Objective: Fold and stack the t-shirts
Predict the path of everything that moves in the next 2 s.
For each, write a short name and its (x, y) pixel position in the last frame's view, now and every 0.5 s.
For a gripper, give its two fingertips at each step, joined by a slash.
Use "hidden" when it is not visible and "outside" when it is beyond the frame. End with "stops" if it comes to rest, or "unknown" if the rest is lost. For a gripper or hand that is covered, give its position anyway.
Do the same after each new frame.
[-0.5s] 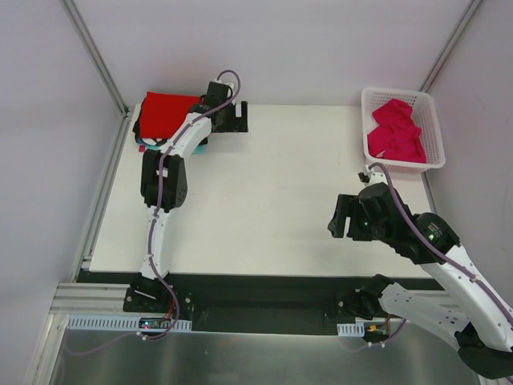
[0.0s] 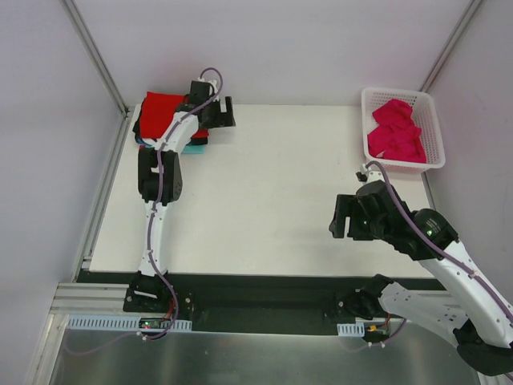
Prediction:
stack of folded t-shirts with red top: (171, 121) (171, 121) (165, 120) (160, 119) (155, 118)
robot's left gripper: (214, 126)/(236, 124) (209, 125)/(230, 121) (194, 123)/(214, 117) (193, 123)/(213, 114) (206, 185)/(230, 181)
robot's right gripper: (332, 227)/(357, 227) (332, 226)/(357, 226) (330, 221)/(356, 221) (329, 220)/(356, 219) (309, 205)/(335, 203)

